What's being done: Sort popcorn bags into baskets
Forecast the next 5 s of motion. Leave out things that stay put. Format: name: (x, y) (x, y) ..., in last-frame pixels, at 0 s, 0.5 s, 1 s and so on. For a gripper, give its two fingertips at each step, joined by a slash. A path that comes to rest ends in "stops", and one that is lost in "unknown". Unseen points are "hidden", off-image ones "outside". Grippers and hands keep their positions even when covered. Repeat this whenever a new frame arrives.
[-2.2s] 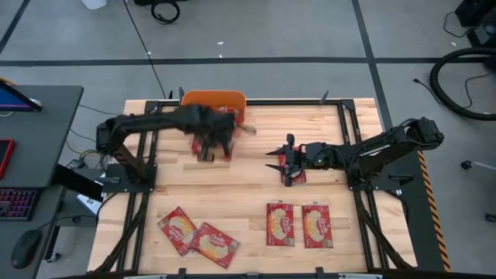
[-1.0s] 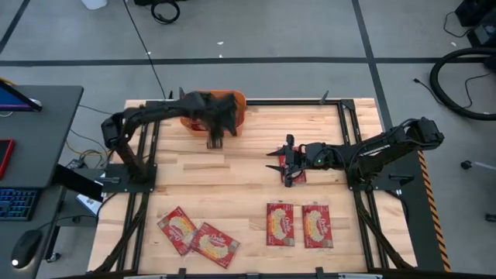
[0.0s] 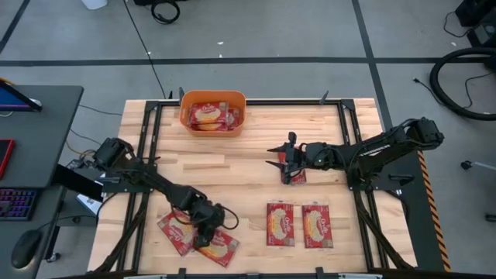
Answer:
red popcorn bag: (215, 245) (217, 188) (218, 170) (217, 170) (215, 169) (211, 133) (210, 122) (209, 114) stops
red popcorn bag: (180, 231) (180, 231) (180, 231) (180, 231) (180, 231) (180, 231) (180, 231) (180, 231) (180, 231) (186, 220) (201, 195)
robot's left gripper: (210, 233)/(209, 238) (218, 176)/(219, 181) (219, 174)/(220, 183) (216, 172)/(216, 181) (214, 175)/(214, 175) (211, 139)/(211, 139) (209, 115)/(209, 115) (218, 121)/(219, 129) (212, 202)/(212, 209) (174, 228)/(176, 235) (204, 184)/(207, 191)

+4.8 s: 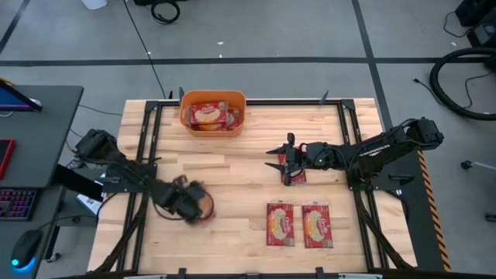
red popcorn bag: (195, 205) (209, 181) (209, 181) (209, 181) (218, 159) (218, 127) (208, 114) stops
robot's left gripper: (195, 197)/(197, 203) (208, 179)/(207, 186) (201, 177)/(196, 182) (203, 178)/(200, 181) (212, 164)/(212, 164) (210, 123)/(210, 123) (199, 109)/(200, 113) (230, 127)/(231, 136) (238, 141)/(238, 150) (240, 154)/(239, 163) (237, 164)/(236, 173)
robot's right gripper: (264, 163)/(266, 153) (264, 163)/(266, 153) (265, 163)/(266, 153) (264, 163)/(266, 153) (264, 164)/(265, 154) (264, 164)/(265, 154) (268, 164)/(270, 154) (287, 175)/(289, 167) (291, 186)/(291, 178) (293, 186)/(293, 179) (291, 185)/(291, 185)

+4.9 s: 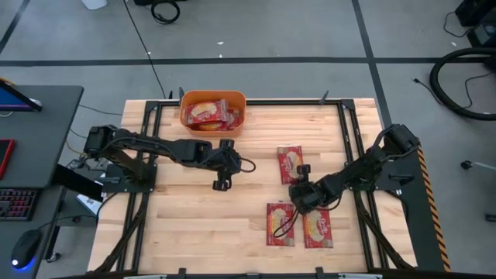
red popcorn bag: (292, 165) (291, 165) (290, 165) (289, 165) (286, 165) (278, 168) (269, 169) (259, 171) (249, 172) (240, 144) (229, 112)
robot's left gripper: (238, 163)/(236, 172) (237, 167)/(235, 175) (243, 177)/(241, 185) (242, 178)/(240, 186) (238, 175)/(236, 183) (241, 178)/(238, 186) (242, 177)/(241, 186) (245, 173)/(244, 185) (241, 174)/(241, 176) (230, 142)/(230, 143) (228, 110)/(228, 111)
robot's right gripper: (293, 185)/(293, 185) (284, 183)/(284, 183) (287, 179)/(287, 179) (304, 173)/(302, 166) (298, 171)/(295, 166) (289, 173)/(289, 173) (272, 175)/(272, 175) (262, 178)/(262, 178) (253, 178)/(253, 176) (273, 159)/(273, 151) (276, 169)/(277, 161)

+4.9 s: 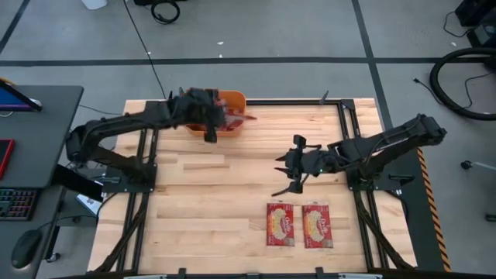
red popcorn bag: (233, 115) (211, 98) (210, 104) (208, 110) (208, 114) stops
red popcorn bag: (281, 224) (281, 224) (281, 224) (281, 224) (276, 214) (265, 189) (258, 172) (256, 167) (256, 166) (256, 161) (252, 146)
robot's left gripper: (230, 116)/(230, 117) (212, 99)/(212, 101) (202, 101)/(203, 109) (203, 104)/(203, 116) (224, 126)/(224, 137) (229, 156)/(227, 168) (232, 171)/(230, 182) (230, 160)/(229, 171) (230, 159)/(229, 170) (225, 167)/(222, 179) (219, 157)/(218, 169)
robot's right gripper: (275, 168)/(276, 160) (279, 176)/(281, 168) (283, 179)/(285, 172) (287, 189)/(288, 182) (291, 207)/(290, 200) (269, 197)/(269, 191) (253, 171)/(254, 165) (260, 184)/(260, 177) (259, 177)/(259, 170) (259, 172)/(259, 171) (258, 153)/(258, 153)

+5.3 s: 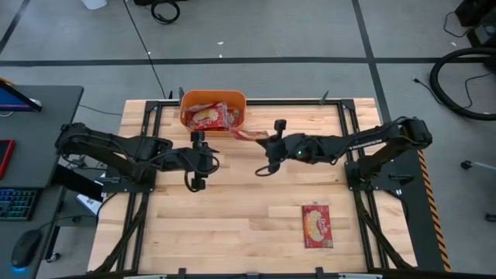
red popcorn bag: (249, 135) (222, 111) (216, 111) (223, 111) stops
red popcorn bag: (318, 226) (318, 226) (318, 226) (318, 226) (318, 226) (318, 226) (310, 219) (270, 182) (261, 174) stops
robot's left gripper: (219, 152)/(219, 165) (226, 149)/(228, 162) (222, 145)/(225, 158) (218, 146)/(221, 158) (205, 148)/(207, 160) (206, 144)/(209, 156) (207, 143)/(211, 155) (211, 142)/(214, 154) stops
robot's right gripper: (256, 140)/(256, 140) (231, 115)/(231, 115) (218, 122)/(218, 118) (235, 146)/(234, 139) (266, 177)/(264, 171) (303, 213)/(302, 206) (322, 224)/(322, 217) (272, 183)/(271, 176) (265, 187)/(263, 181) (275, 192)/(274, 186) (279, 187)/(274, 179)

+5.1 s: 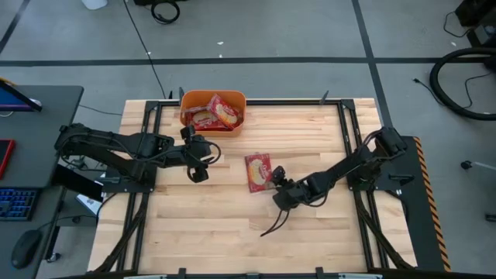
red popcorn bag: (260, 172) (256, 168) (253, 165) (248, 162) (244, 159) (243, 157) (241, 154) (234, 143) (222, 127) (209, 114) (206, 109)
robot's right gripper: (276, 188)/(271, 180) (261, 182)/(257, 175) (268, 174)/(262, 168) (258, 171)/(254, 166) (251, 167)/(249, 165) (253, 164)/(250, 158) (253, 161)/(252, 160) (244, 144)/(244, 144) (235, 125)/(235, 125) (226, 109)/(226, 109) (224, 110)/(225, 109)

